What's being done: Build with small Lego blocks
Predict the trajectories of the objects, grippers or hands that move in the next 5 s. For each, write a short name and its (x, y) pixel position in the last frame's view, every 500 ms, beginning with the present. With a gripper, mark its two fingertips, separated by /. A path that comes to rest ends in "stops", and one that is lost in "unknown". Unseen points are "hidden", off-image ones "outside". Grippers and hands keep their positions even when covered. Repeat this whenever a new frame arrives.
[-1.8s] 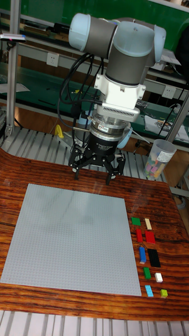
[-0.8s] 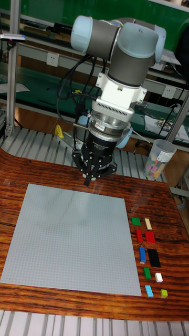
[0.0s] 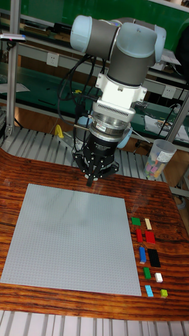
black two-finger gripper: (88, 186)/(90, 186) (96, 189)/(98, 190) (104, 193)/(107, 193) (113, 196)/(115, 197) (118, 201)/(120, 201) (124, 205)/(126, 206) (128, 209)/(131, 210) (127, 209)/(129, 210) (128, 214)/(132, 215) (131, 219)/(138, 220) (133, 221)/(143, 223)

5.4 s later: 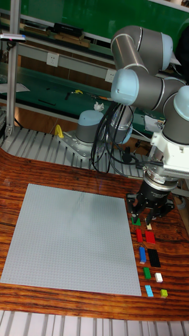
black two-finger gripper: (135, 223)/(147, 225) (136, 225)/(152, 227) (138, 228)/(159, 231) (140, 231)/(161, 234) (142, 235)/(163, 238) (145, 240)/(166, 242) (148, 244)/(169, 246) (150, 249)/(171, 251) (153, 257)/(174, 259) (153, 259)/(174, 261) (149, 258)/(171, 260)

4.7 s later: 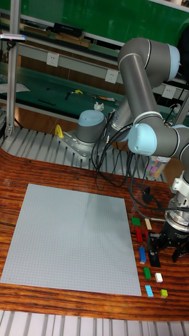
black two-finger gripper: (152, 260)/(174, 262) (147, 256)/(168, 258) (145, 254)/(166, 257) (147, 254)/(168, 258) (150, 255)/(171, 259) (149, 257)/(170, 261) (149, 259)/(170, 262) (148, 260)/(169, 263) (148, 260)/(167, 262) (147, 260)/(166, 262) (147, 260)/(165, 262)

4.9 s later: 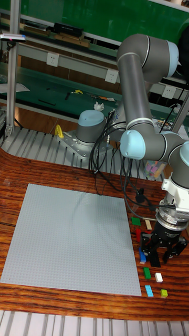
black Lego plate: (154, 258) (154, 258) (154, 258) (154, 258) (154, 258) (154, 258) (154, 258) (154, 258) (153, 257) (157, 254) (161, 250)
black two-finger gripper: (147, 260)/(165, 262) (147, 260)/(165, 262) (147, 260)/(165, 262) (147, 260)/(163, 262) (148, 260)/(163, 262) (148, 260)/(163, 262) (148, 260)/(163, 262) (148, 261)/(161, 263) (148, 261)/(159, 263) (152, 258)/(163, 260) (156, 254)/(167, 256)

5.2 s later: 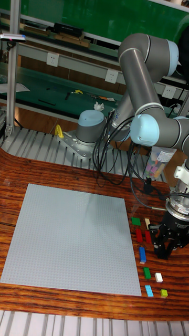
black Lego plate: (162, 250) (157, 248) (146, 247) (133, 245) (121, 241) (114, 243) (110, 249) (107, 254) (105, 255) (103, 256) (103, 255)
black two-finger gripper: (156, 253)/(168, 255) (152, 252)/(163, 254) (141, 251)/(152, 253) (128, 249)/(139, 251) (115, 245)/(127, 247) (108, 247)/(120, 249) (104, 254)/(116, 255) (101, 258)/(113, 259) (99, 260)/(111, 262) (97, 261)/(109, 262) (96, 260)/(109, 261)

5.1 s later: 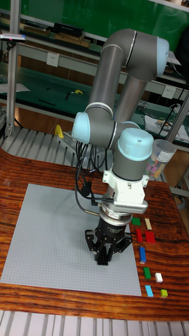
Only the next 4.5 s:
black two-finger gripper: (96, 260)/(109, 261) (95, 260)/(110, 261) (97, 260)/(110, 260) (103, 260)/(111, 261) (108, 260)/(111, 261) (108, 260)/(110, 260) (106, 260)/(108, 260) (105, 259)/(107, 259) (104, 258)/(106, 259) (99, 256)/(101, 256)

